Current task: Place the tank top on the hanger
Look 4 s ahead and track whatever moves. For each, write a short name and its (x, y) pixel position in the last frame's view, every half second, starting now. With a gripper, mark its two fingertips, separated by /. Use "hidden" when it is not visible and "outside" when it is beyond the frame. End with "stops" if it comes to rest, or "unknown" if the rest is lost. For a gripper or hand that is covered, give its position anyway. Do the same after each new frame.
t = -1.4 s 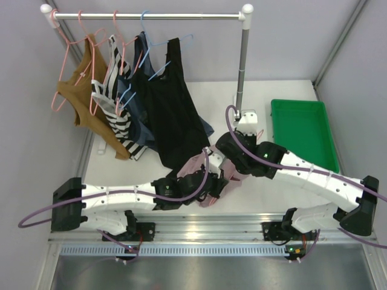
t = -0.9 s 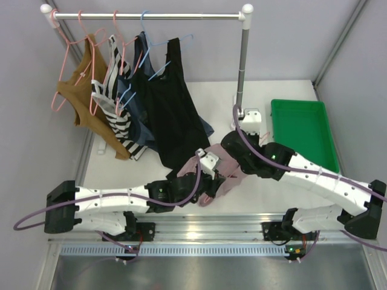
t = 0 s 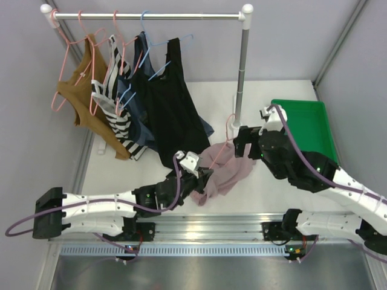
pink tank top: (222, 170) (216, 153) (210, 133) (207, 120) (205, 117) (203, 121) (200, 119) stops
pink wire hanger: (225, 156) (207, 121) (187, 83) (183, 59) (188, 55) (187, 63) (184, 63) stops
robot's left gripper: (211, 169)/(212, 169) (197, 140)/(199, 140) (180, 106)/(182, 106) (180, 80)/(182, 80) (181, 76)/(183, 76) (177, 86)/(182, 87) (164, 89)/(175, 90) (149, 122)/(159, 124) (165, 168)/(172, 169)
robot's right gripper: (235, 139)/(259, 137) (246, 125)/(272, 124) (242, 119)/(268, 116) (242, 119)/(268, 116) (242, 119)/(268, 116) (240, 123)/(266, 119) (236, 128)/(263, 124) (233, 137)/(259, 132) (240, 158)/(264, 154)

